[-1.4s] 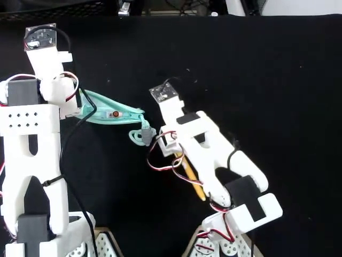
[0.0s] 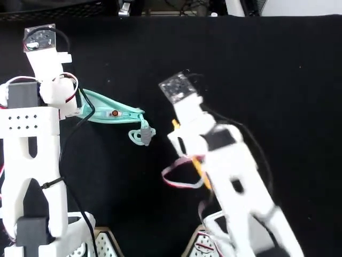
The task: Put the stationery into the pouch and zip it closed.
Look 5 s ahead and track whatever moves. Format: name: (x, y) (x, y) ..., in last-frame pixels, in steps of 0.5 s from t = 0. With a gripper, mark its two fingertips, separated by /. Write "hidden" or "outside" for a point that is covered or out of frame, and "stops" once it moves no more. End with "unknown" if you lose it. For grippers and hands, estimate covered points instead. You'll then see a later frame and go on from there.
orange pen: (193, 156) (166, 129) (139, 101) (123, 82) (120, 83) (113, 90) (108, 98) (110, 105) (105, 110) (99, 115) (99, 115)
red pen: (114, 114) (113, 114) (113, 114) (113, 114) (111, 115) (107, 116) (100, 124) (94, 117) stops
right gripper: (177, 137)/(185, 132) (154, 110)/(165, 104) (131, 83)/(144, 75) (117, 64)/(132, 56) (113, 66)/(128, 58) (105, 75)/(119, 66) (101, 82)/(116, 73) (99, 100)/(109, 90) (105, 106)/(119, 87) (113, 108)/(135, 78) (127, 100)/(150, 79)

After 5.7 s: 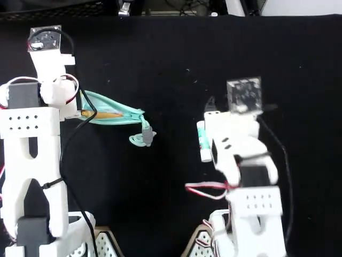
green and white glue stick: (204, 141) (204, 141) (204, 141) (203, 144) (201, 147) (200, 150) (200, 150) (199, 149) (198, 154) (200, 170) (202, 169)
right gripper: (212, 96)/(247, 94) (202, 122)/(234, 117) (197, 128)/(224, 123) (195, 130)/(218, 126) (192, 132)/(213, 128) (190, 135)/(209, 130) (192, 136)/(209, 132) (191, 137)/(207, 133) (190, 144)/(206, 139) (190, 157)/(208, 150) (186, 160)/(207, 150)

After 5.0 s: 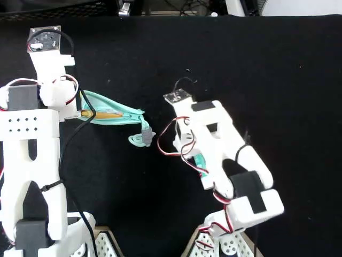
green and white glue stick: (202, 169) (201, 170) (193, 152) (164, 108) (114, 96) (108, 101) (105, 105) (107, 109) (108, 114) stops
right gripper: (186, 160)/(207, 150) (190, 159)/(203, 154) (181, 140)/(195, 133) (148, 100)/(166, 89) (95, 90)/(109, 76) (88, 93)/(101, 79) (90, 97)/(104, 81) (106, 101)/(125, 81) (122, 106)/(146, 81) (131, 113)/(154, 90) (134, 122)/(154, 105)

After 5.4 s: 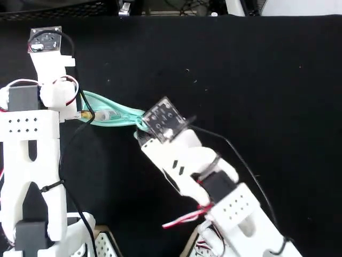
teal mesh zipper pouch: (107, 110) (107, 110) (107, 109) (107, 105) (103, 92) (102, 91) (108, 101) (109, 100) (108, 91) (106, 74) (114, 107)
orange pen: (99, 115) (99, 115) (99, 114) (99, 110) (95, 98) (95, 99) (100, 111) (100, 109) (100, 99) (97, 73) (105, 108)
green and white glue stick: (109, 115) (109, 115) (109, 115) (109, 110) (104, 96) (104, 96) (115, 106) (113, 105) (109, 95) (105, 76) (109, 110)
red pen: hidden hidden hidden hidden (100, 104) (98, 103) (98, 110) hidden hidden (101, 77) (106, 108)
left gripper: (72, 101)/(79, 101) (72, 101)/(79, 101) (72, 100)/(79, 100) (70, 94)/(77, 93) (52, 75)/(63, 73) (26, 78)/(47, 74) (57, 110)/(81, 109) (68, 117)/(91, 120) (68, 108)/(92, 110) (64, 86)/(89, 83) (66, 84)/(92, 79)
right gripper: (137, 128)/(154, 117) (145, 136)/(150, 129) (143, 135)/(148, 129) (140, 122)/(145, 114) (134, 92)/(138, 86) (132, 91)/(136, 85) (132, 89)/(137, 83) (132, 88)/(136, 82) (133, 87)/(138, 81) (131, 92)/(135, 86) (119, 101)/(123, 94)

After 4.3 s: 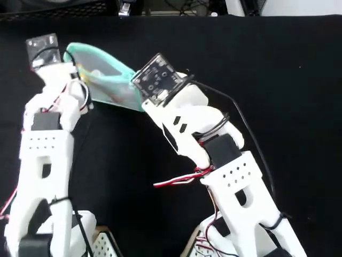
teal mesh zipper pouch: (105, 79) (107, 66) (123, 169) (133, 143) (143, 118) (142, 113) (148, 102) (144, 99) (144, 96) (141, 107) (137, 122)
orange pen: (99, 85) (94, 56) (121, 187) (133, 164) (145, 141) (143, 136) (147, 119) (145, 119) (147, 114) (137, 102) (123, 90)
green and white glue stick: (106, 81) (105, 68) (114, 174) (126, 157) (137, 139) (143, 123) (146, 111) (145, 112) (146, 109) hidden hidden
red pen: (106, 94) (94, 51) (124, 194) (133, 172) (142, 150) (142, 140) (150, 124) (149, 121) (150, 117) (140, 104) (127, 88)
left gripper: (59, 87)/(84, 84) (72, 84)/(96, 80) (58, 83)/(86, 77) (52, 92)/(79, 87) (46, 102)/(72, 97) (60, 107)/(90, 106) (60, 114)/(94, 112) (88, 115)/(116, 121) (109, 124)/(140, 128) (106, 116)/(134, 118) (97, 104)/(120, 104)
right gripper: (136, 87)/(141, 81) (123, 99)/(128, 94) (112, 103)/(116, 95) (129, 87)/(134, 79) (146, 70)/(152, 63) (153, 58)/(159, 52) (160, 41)/(166, 36) (154, 42)/(160, 36) (153, 41)/(159, 36) (141, 64)/(148, 58) (127, 93)/(133, 85)

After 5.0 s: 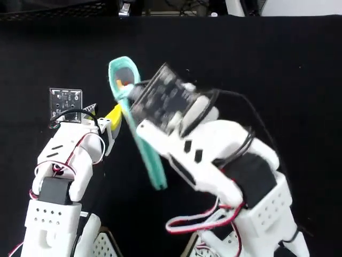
teal mesh zipper pouch: (137, 122) (131, 130) (125, 125) (125, 126) (125, 127) (125, 127) (123, 127) (122, 127) (116, 129) (107, 133) (111, 135)
orange pen: (123, 90) hidden (126, 114) (126, 115) (126, 117) (126, 117) (125, 117) (124, 117) hidden hidden hidden
green and white glue stick: hidden (136, 131) (134, 124) (134, 125) (134, 126) (134, 126) (132, 129) (131, 133) (123, 129) (112, 122) (119, 126)
red pen: (127, 88) hidden (127, 108) (127, 109) (127, 110) (127, 110) hidden hidden hidden hidden hidden
left gripper: (97, 104)/(120, 104) (78, 116)/(113, 114) (67, 115)/(104, 114) (69, 114)/(107, 115) (71, 113)/(110, 116) (80, 113)/(120, 119) (90, 108)/(124, 117) (100, 103)/(128, 115) (101, 105)/(121, 115) (98, 113)/(107, 116) (107, 118)/(115, 123)
right gripper: (127, 93)/(133, 85) (122, 83)/(128, 77) (119, 71)/(125, 65) (119, 72)/(125, 66) (120, 73)/(126, 67) (120, 73)/(126, 67) (121, 83)/(126, 77) (122, 93)/(127, 87) (126, 96)/(132, 89) (133, 93)/(138, 87) (153, 84)/(158, 78)

